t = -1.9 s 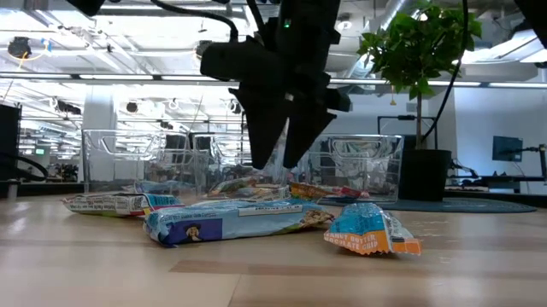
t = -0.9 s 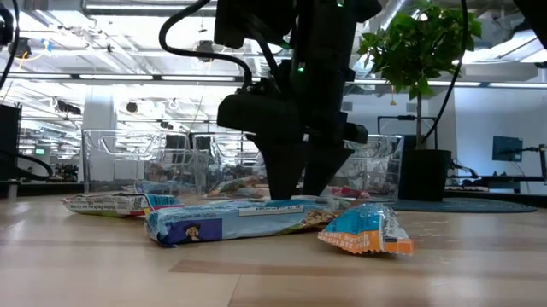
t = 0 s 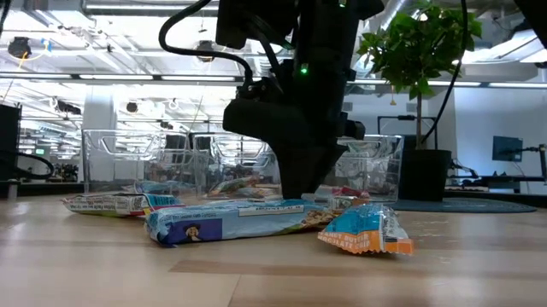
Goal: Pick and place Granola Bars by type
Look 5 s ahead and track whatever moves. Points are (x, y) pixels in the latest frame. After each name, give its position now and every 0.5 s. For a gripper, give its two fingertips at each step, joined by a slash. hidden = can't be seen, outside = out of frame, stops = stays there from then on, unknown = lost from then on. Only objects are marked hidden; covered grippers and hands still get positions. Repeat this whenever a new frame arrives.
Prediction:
granola bar with orange ends: (314, 201) (273, 193) (208, 102) (227, 97) (238, 122) (238, 172) (242, 189) stops
robot's left gripper: outside outside outside outside outside outside outside outside (29, 90)/outside (48, 101)/(0, 108) (40, 106)/outside
robot's right gripper: (290, 207)/(297, 204) (260, 197)/(267, 195) (195, 101)/(204, 103) (223, 95)/(229, 97) (231, 107)/(237, 109) (227, 111)/(247, 114) (212, 78)/(234, 79) (206, 2)/(228, 12) outside (188, 102)/(212, 99) (189, 175)/(203, 165)

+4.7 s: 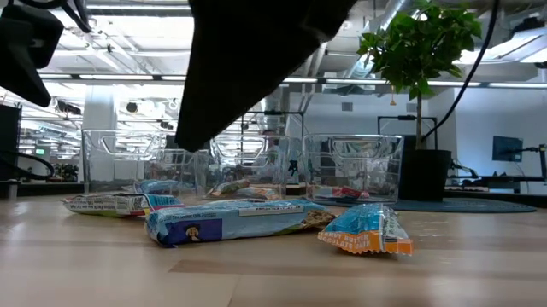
blue and purple granola bar: (238, 221) (238, 221) (239, 220) (233, 221) (224, 225) (224, 225) (215, 222) (195, 216) (171, 209) (147, 203) (132, 199)
granola bar with red ends: (122, 205) (122, 205) (122, 205) (122, 205) (122, 205) (122, 205) (121, 204) (117, 203) (108, 201) (99, 198) (93, 197)
robot's left gripper: (47, 102)/outside (40, 106)/outside (37, 107)/outside (36, 108)/outside (34, 109)/outside (12, 113)/outside (17, 111)/outside (18, 110)/outside (27, 106)/outside (100, 112)/(77, 121) (141, 151)/(129, 156)
robot's right gripper: (187, 145)/(205, 135) (206, 193)/(214, 180) (231, 207)/(233, 189) (241, 212)/(239, 197) (133, 174)/(152, 171) (217, 150)/(219, 152) (250, 222)/(250, 221) (223, 239)/(223, 239) (143, 191)/(143, 191) (149, 101)/(149, 101) (215, 17)/(215, 17)

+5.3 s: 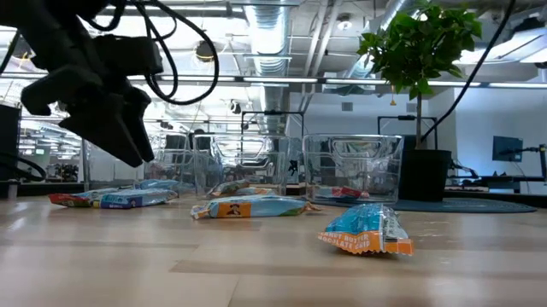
blue and purple granola bar: (132, 199) (132, 199) (110, 202) (61, 203) (49, 205) (44, 205) (43, 205) (42, 205) (49, 206) stops
robot's left gripper: (151, 159)/(139, 164) (140, 185)/(128, 189) (117, 195)/(82, 196) (64, 198)/outside (54, 195)/(4, 184) (37, 190)/outside (32, 183)/outside (14, 205)/outside (47, 184)/outside (63, 188)/(13, 172) (48, 232)/outside
robot's right gripper: outside outside outside outside outside outside outside outside outside (243, 0)/(243, 0) (242, 3)/(242, 3)

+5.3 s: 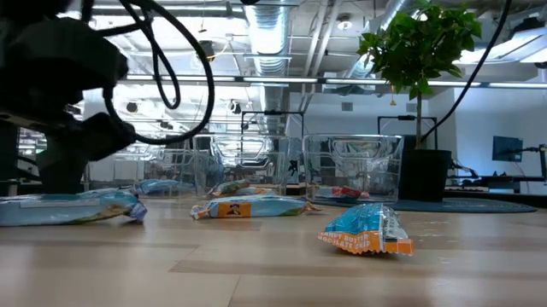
blue and purple granola bar: (50, 210) (34, 211) (35, 211) (55, 201) (113, 149) (158, 78) (165, 76) (159, 105) (153, 136) (154, 161) (155, 185)
robot's left gripper: (58, 219)/outside (37, 216)/outside (36, 216)/outside (49, 212)/(19, 217) (93, 166)/(73, 168) (153, 72)/(147, 76) (156, 71)/(155, 76) (160, 115)/(161, 119) (140, 134)/(141, 138) (136, 138)/(136, 144) (140, 143)/(135, 144)

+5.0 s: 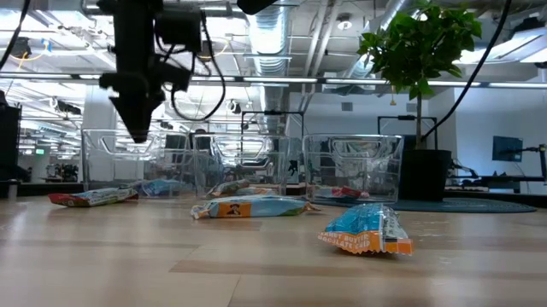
robot's left gripper: (141, 141)/(136, 142) (183, 82)/(176, 77) outside outside outside outside outside outside outside outside outside
robot's right gripper: (245, 12)/(245, 12) (242, 17)/(242, 17) (242, 18)/(242, 18) (242, 18)/(242, 18) (242, 18)/(242, 18) (242, 18)/(242, 18) (266, 58)/(266, 58) (268, 70)/(268, 70) stops

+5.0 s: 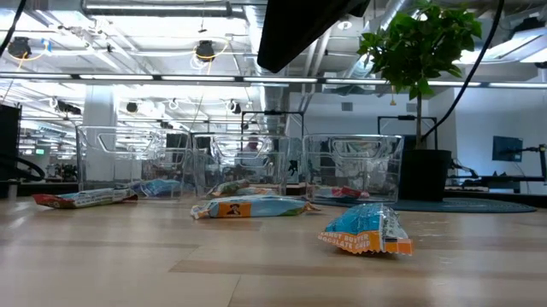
blue and orange peanut butter granola bar: (366, 229) (366, 229) (366, 229) (366, 229) (366, 229) (353, 229) (343, 228) (342, 225) (340, 222) (288, 168) (220, 96)
robot's left gripper: outside outside (74, 42)/(29, 21) (35, 94)/outside (40, 97)/(8, 88) (24, 108)/outside (24, 101)/outside (26, 98)/outside (36, 88)/outside (62, 86)/(34, 76) (80, 82)/(59, 74)
robot's right gripper: (266, 68)/(266, 68) (247, 57)/(247, 57) (254, 144)/(255, 145) (353, 178)/(337, 176) (404, 187)/(361, 168) (399, 203)/(348, 185) (388, 217)/(337, 197) (365, 250)/(323, 230) (344, 245)/(335, 239) (251, 164)/(254, 165) (209, 98)/(219, 101)

